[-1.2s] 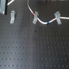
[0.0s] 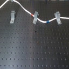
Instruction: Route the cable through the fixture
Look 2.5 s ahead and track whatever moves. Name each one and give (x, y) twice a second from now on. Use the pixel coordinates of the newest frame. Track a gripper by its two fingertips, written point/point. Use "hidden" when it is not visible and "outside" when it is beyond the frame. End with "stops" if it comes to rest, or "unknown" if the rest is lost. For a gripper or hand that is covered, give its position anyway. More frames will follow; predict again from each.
white cable with tape marks: (33, 15) (33, 16) (34, 16) stops
robot gripper: (12, 1)/(12, 0) (10, 7)/(9, 5) (9, 10)/(8, 8) (10, 11)/(9, 9) (10, 12)/(9, 10) (9, 12)/(8, 10)

